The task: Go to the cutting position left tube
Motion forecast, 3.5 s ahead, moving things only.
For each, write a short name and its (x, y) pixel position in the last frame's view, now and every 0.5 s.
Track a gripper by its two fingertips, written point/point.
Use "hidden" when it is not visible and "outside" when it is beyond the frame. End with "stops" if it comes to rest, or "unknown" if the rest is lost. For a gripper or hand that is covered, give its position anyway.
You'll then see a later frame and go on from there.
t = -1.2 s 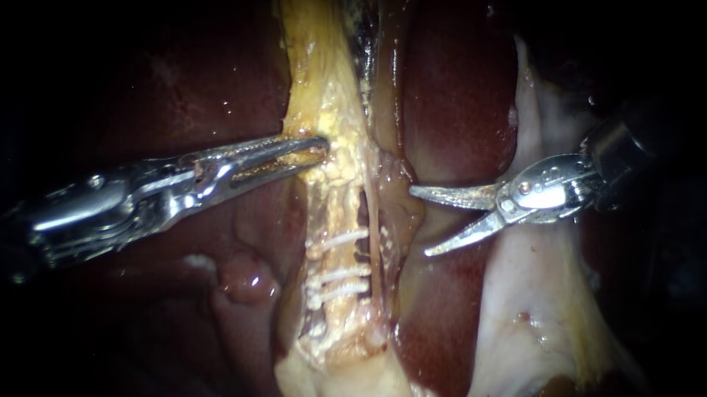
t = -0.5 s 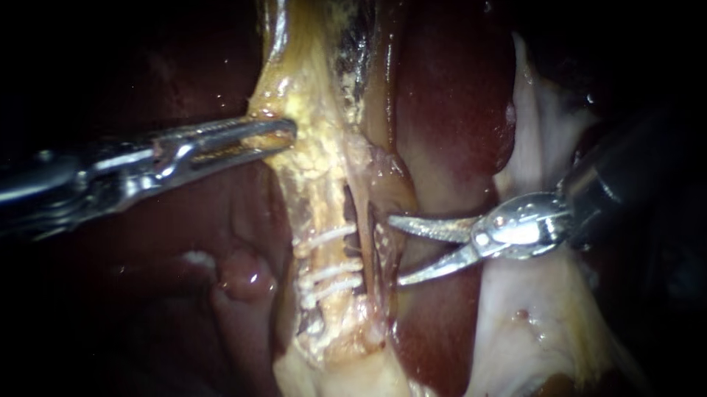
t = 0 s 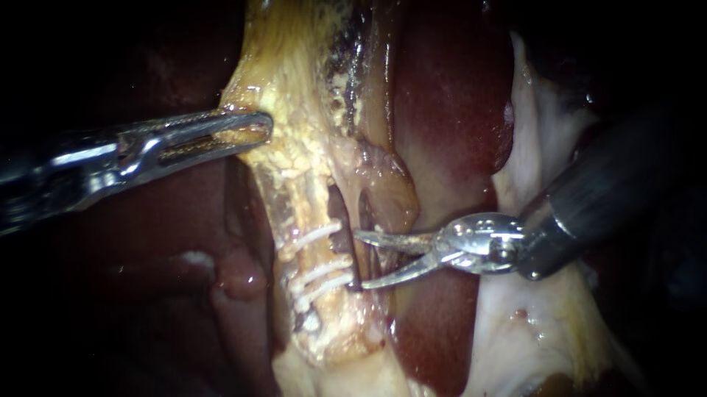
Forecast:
yellowish duct with white clips: (312, 246) (311, 246) (310, 247) (306, 249) (300, 251) (300, 254) (296, 253) (291, 252)
right gripper: (355, 233)/(362, 286) (344, 237)/(343, 286) (333, 241)/(323, 286) (320, 248)/(305, 292) (306, 257)/(288, 302) (302, 268)/(295, 314) (270, 269)/(275, 310) (239, 271)/(255, 306)

